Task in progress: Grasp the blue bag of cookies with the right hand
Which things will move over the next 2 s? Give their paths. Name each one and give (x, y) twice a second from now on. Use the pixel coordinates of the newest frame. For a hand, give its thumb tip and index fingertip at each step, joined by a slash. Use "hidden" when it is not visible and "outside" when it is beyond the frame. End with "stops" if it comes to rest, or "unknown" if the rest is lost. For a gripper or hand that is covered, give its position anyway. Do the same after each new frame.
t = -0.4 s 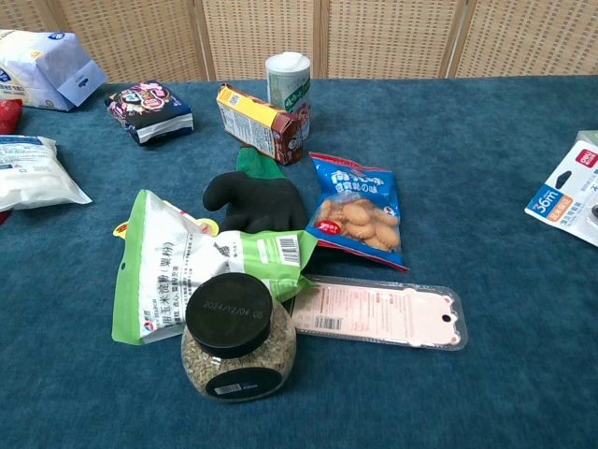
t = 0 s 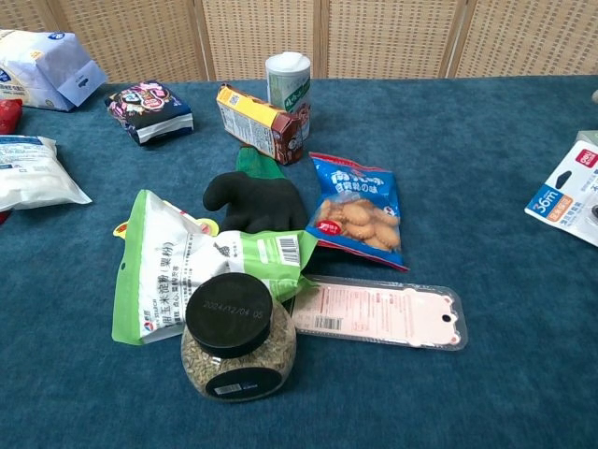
blue bag of cookies: (356, 209) (356, 209) (356, 209) (353, 209) (363, 189)
right robot hand: outside (472, 218)/(420, 104) (378, 218)/(346, 132) (340, 222)/(311, 158) (341, 200)/(325, 158)

